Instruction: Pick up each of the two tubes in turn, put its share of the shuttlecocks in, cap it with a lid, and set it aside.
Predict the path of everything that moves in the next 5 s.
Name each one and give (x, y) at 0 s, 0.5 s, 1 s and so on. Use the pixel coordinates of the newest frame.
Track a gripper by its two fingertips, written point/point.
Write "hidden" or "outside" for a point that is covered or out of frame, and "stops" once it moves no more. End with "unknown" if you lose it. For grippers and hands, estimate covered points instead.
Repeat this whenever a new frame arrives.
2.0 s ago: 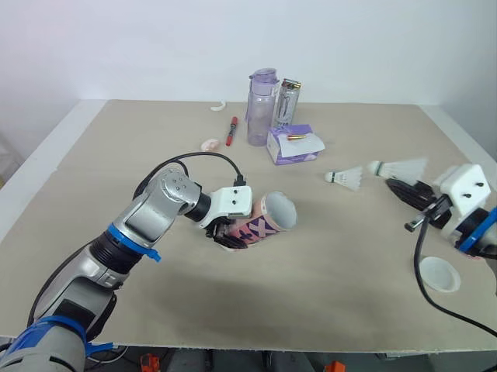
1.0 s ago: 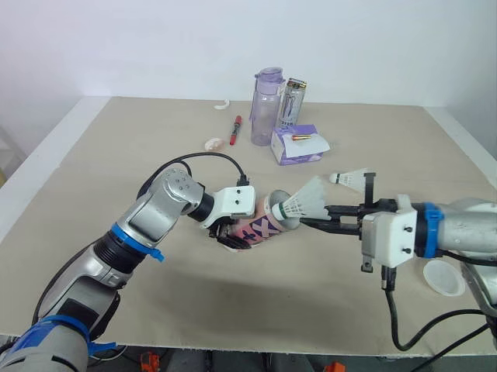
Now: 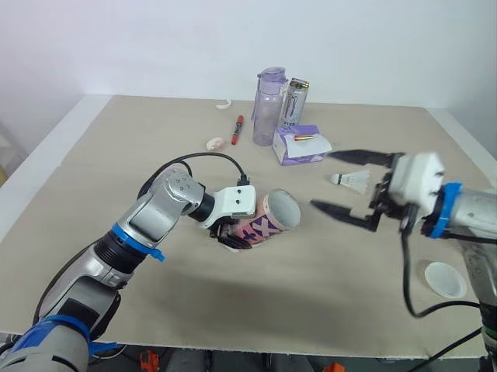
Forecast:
white shuttlecock: (347, 178) (347, 178) (347, 178) (347, 178) (348, 178) (347, 173) (327, 166) (305, 175) (298, 188) (290, 201) (284, 212)
right gripper: (310, 202)/(326, 154) (330, 191)/(350, 163) (345, 183)/(368, 171) (340, 185)/(361, 175) (335, 182)/(352, 174) (338, 179)/(345, 175) (324, 182)/(330, 175) (306, 190)/(312, 183) (307, 187)/(311, 179) (308, 184)/(310, 175) (303, 187)/(303, 179)

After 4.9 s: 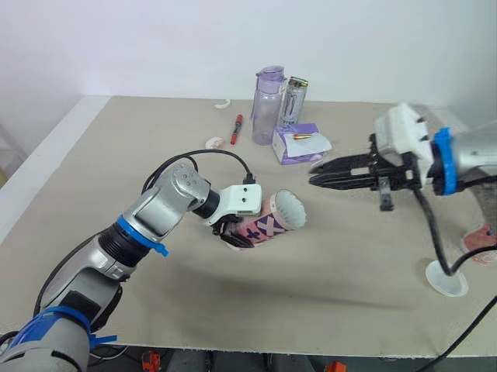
pink patterned tube: (267, 220) (270, 220) (270, 219) (271, 218) (285, 219) (296, 222) (295, 232) (297, 242) (299, 247) stops
white shuttlecock: (284, 212) (284, 212) hidden hidden (296, 206) (303, 207) (300, 219) (304, 231) (306, 236) stops
round white plastic lid: (443, 277) (443, 277) hidden hidden (456, 286) stops
left gripper: (254, 246)/(251, 222) (256, 246)/(253, 222) (256, 245)/(253, 221) (258, 244)/(254, 220) (281, 247)/(273, 222) (301, 250)/(290, 224) (301, 259)/(291, 230) (302, 270)/(294, 237) (303, 276)/(296, 241) stops
right gripper: (308, 181)/(309, 172) (280, 212)/(279, 207) (265, 219)/(263, 215) (301, 209)/(301, 204) (353, 217)/(354, 212) (385, 233)/(385, 228) (409, 239)/(410, 234) (437, 266)/(440, 240) (449, 285)/(446, 247) (449, 285)/(440, 247) (445, 283)/(436, 249)

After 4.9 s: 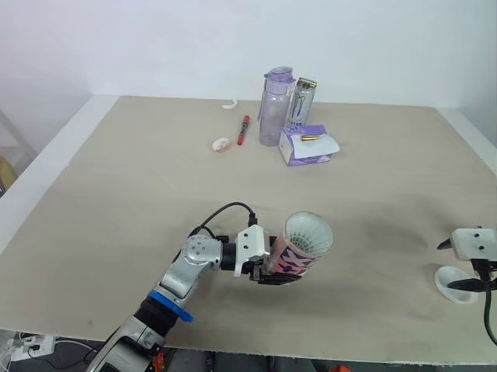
pink patterned tube: (297, 247) (296, 248) (296, 248) (295, 247) (296, 244) (295, 239) stops
round white plastic lid: (458, 288) (453, 282) (413, 252) (373, 223) (334, 216) (316, 217) (308, 216) (302, 215) stops
left gripper: (302, 277)/(294, 243) (301, 277)/(293, 243) (300, 277)/(292, 243) (299, 277)/(292, 242) (299, 272)/(292, 238) (299, 268)/(291, 235) stops
right gripper: (447, 285)/(436, 248) (441, 274)/(435, 255) (404, 241)/(400, 228) (366, 207)/(364, 201) (326, 197)/(324, 192) (303, 202)/(301, 197) (294, 202)/(292, 197) (289, 202)/(287, 196) (294, 198)/(290, 185) (298, 197)/(293, 179) (296, 209)/(293, 199)

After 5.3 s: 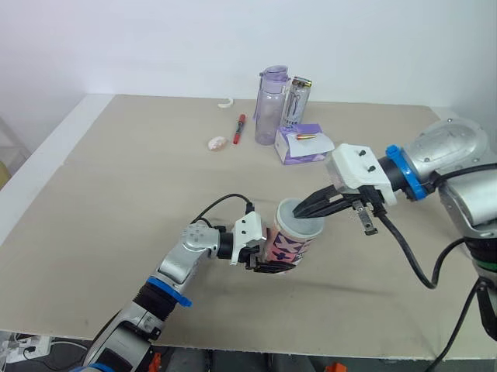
pink patterned tube: (291, 236) (290, 236) (288, 236) (289, 235) (285, 232) (282, 230) (281, 229) (277, 228) (273, 227) (367, 208) (440, 210)
round white plastic lid: (301, 218) (299, 218) (297, 218) (297, 216) (292, 212) (288, 211) (287, 210) (281, 209) (275, 209) (383, 184) (462, 188)
left gripper: (296, 266)/(289, 233) (295, 265)/(288, 233) (293, 265)/(286, 232) (293, 263)/(286, 231) (287, 263)/(280, 228) (273, 264)/(267, 228) (257, 266)/(251, 228) (249, 267)/(241, 230) (249, 266)/(240, 228) (252, 262)/(243, 225) (260, 262)/(251, 225)
right gripper: (294, 216)/(293, 212) (293, 217)/(291, 212) (291, 218)/(289, 213) (322, 198)/(322, 193) (334, 221)/(341, 201) (305, 254)/(318, 222) (274, 259)/(290, 228) (254, 257)/(274, 230) (249, 255)/(269, 230) (330, 224)/(356, 208) (397, 220)/(428, 212)

